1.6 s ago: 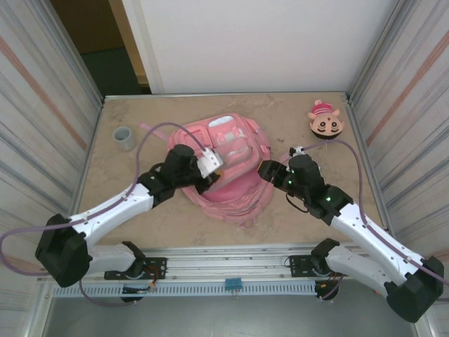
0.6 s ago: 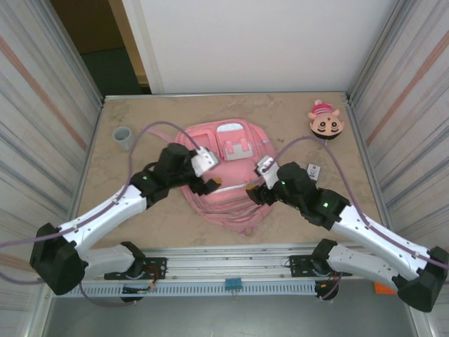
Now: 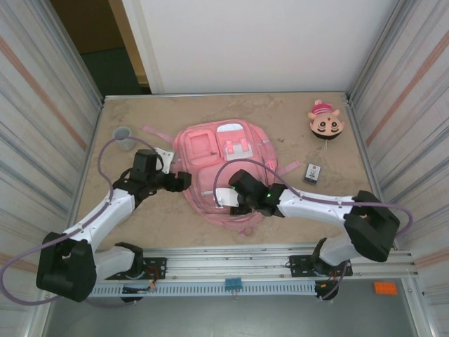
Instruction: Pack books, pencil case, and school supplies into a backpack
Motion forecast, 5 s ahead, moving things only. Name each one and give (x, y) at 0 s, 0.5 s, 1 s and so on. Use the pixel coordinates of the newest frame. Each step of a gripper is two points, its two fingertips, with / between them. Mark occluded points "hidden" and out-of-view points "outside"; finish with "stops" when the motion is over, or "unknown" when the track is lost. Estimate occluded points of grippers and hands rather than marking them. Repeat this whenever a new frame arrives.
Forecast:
robot's left gripper: (172, 173)/(189, 176) (173, 169)/(184, 181) (176, 165)/(181, 173) (184, 173)/(187, 184) (185, 179)/(186, 185) (185, 176)/(187, 181) (183, 173)/(185, 179) (182, 173)/(184, 178) (185, 175)/(185, 175) (192, 193)/(192, 193) (200, 202)/(200, 202)
robot's right gripper: (230, 202)/(231, 185) (225, 195)/(225, 194) (226, 188)/(226, 186) (227, 186)/(227, 184) (227, 183)/(227, 182) (227, 183)/(227, 181) (227, 181)/(227, 180) (227, 181)/(227, 180) (227, 181)/(228, 180) (227, 181)/(227, 180) (235, 170)/(242, 165)

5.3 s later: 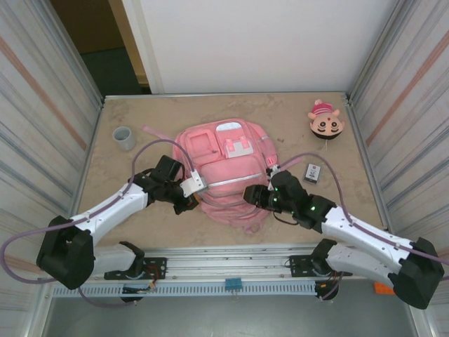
pink backpack: (227, 172) (227, 172) (227, 172) (227, 171) (224, 168) (224, 167) (224, 166) (222, 169) (218, 173) stops
robot's left gripper: (199, 202)/(199, 202) (199, 203)/(199, 203) (199, 202)/(199, 202) (207, 208)/(207, 208) (219, 208)/(222, 216) (208, 183)/(210, 200) (214, 179)/(214, 194) (214, 190)/(214, 190) (219, 200)/(219, 200) stops
robot's right gripper: (244, 190)/(251, 193) (240, 194)/(247, 203) (238, 193)/(243, 200) (241, 195)/(241, 196) (239, 189)/(239, 190) (245, 181)/(245, 182) (245, 180)/(245, 180) (244, 178)/(244, 178) (246, 184)/(254, 185) (233, 209)/(242, 207) (234, 204)/(234, 204)

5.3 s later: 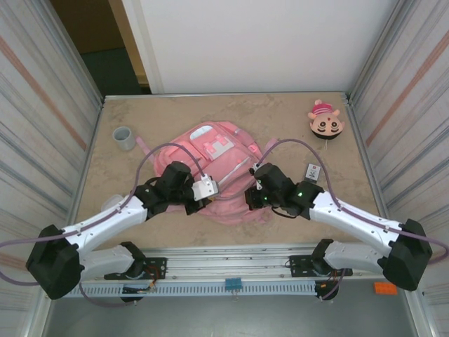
pink backpack: (215, 172) (217, 174) (220, 175) (224, 176) (226, 176) (226, 176) (226, 176) (224, 176) (219, 175) stops
robot's left gripper: (212, 195)/(212, 195) (193, 179)/(205, 188) (177, 193)/(191, 190) (180, 188)/(192, 183) (185, 167)/(196, 161) (183, 188)/(189, 180) (195, 200)/(199, 194) (195, 199)/(195, 199) (175, 187)/(175, 187) (170, 187)/(175, 181) (187, 199)/(196, 190)
robot's right gripper: (247, 193)/(248, 193) (246, 198)/(247, 198) (239, 205)/(239, 205) (229, 213)/(230, 213) (216, 209)/(217, 209) (215, 208)/(216, 208) (215, 209)/(215, 208) (216, 208)/(216, 208) (231, 198)/(232, 198) stops

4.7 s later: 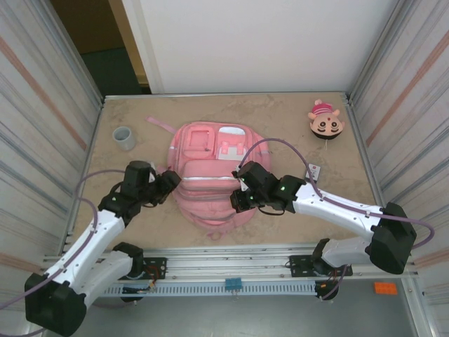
robot's left gripper: (172, 188)/(179, 179) (191, 201)/(200, 192) (195, 202)/(203, 193) (192, 184)/(203, 183) (202, 190)/(208, 206) (215, 194)/(217, 207) (214, 195)/(214, 197) (193, 193)/(194, 202) (215, 195)/(216, 211) (219, 199)/(219, 200) (212, 202)/(212, 203)
robot's right gripper: (232, 199)/(233, 199) (232, 199)/(233, 199) (232, 199)/(233, 199) (232, 199)/(233, 198) (232, 199)/(232, 199) (231, 199)/(232, 199) (235, 196)/(236, 196) (234, 198)/(235, 198) (232, 203)/(233, 202) (234, 199)/(235, 199) (246, 184)/(246, 184)

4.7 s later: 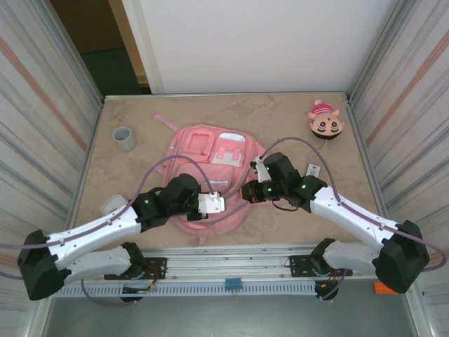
robot's left gripper: (215, 198)/(215, 199) (210, 203)/(211, 203) (212, 203)/(212, 204) (212, 203)/(212, 211) (191, 186)/(194, 201) (194, 195)/(194, 207) (194, 195)/(194, 198) (191, 191)/(191, 192) stops
robot's right gripper: (241, 190)/(242, 190) (249, 179)/(249, 180) (250, 178)/(250, 178) (252, 170)/(260, 170) (257, 172)/(267, 171) (255, 172)/(266, 170) (270, 170)/(286, 168) (255, 184)/(271, 177) (245, 187)/(253, 176) (231, 189)/(236, 177) (228, 193)/(230, 185)

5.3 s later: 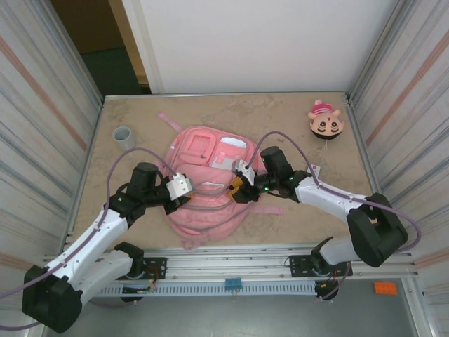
robot's left gripper: (192, 191)/(192, 193) (192, 190)/(192, 191) (192, 188)/(192, 189) (203, 189)/(203, 190) (210, 188)/(211, 188) (211, 189)/(211, 189) (211, 189)/(213, 194) (200, 190)/(209, 197) (204, 201)/(214, 207) (211, 197)/(222, 203) (218, 195)/(223, 198)
robot's right gripper: (228, 193)/(229, 186) (229, 189)/(229, 189) (217, 198)/(217, 197) (220, 195)/(220, 195) (218, 191)/(222, 193) (227, 178)/(233, 184) (234, 179)/(234, 179) (231, 179)/(231, 179) stops

